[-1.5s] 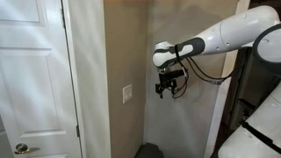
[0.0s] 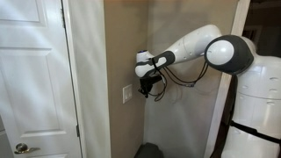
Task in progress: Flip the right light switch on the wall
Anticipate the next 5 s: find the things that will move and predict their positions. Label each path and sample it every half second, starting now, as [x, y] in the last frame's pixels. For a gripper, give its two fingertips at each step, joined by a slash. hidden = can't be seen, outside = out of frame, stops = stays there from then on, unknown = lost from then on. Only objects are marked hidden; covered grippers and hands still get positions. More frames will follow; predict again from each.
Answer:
black robot gripper: [147, 97]/[140, 91] [143, 97]/[137, 91] [144, 100]/[138, 94] [147, 102]/[141, 97] [142, 101]/[138, 96] [138, 99]/[136, 96] [135, 98]/[133, 97] [134, 96]/[132, 95] [132, 96]/[131, 94] [136, 97]/[135, 95] [141, 98]/[140, 97]

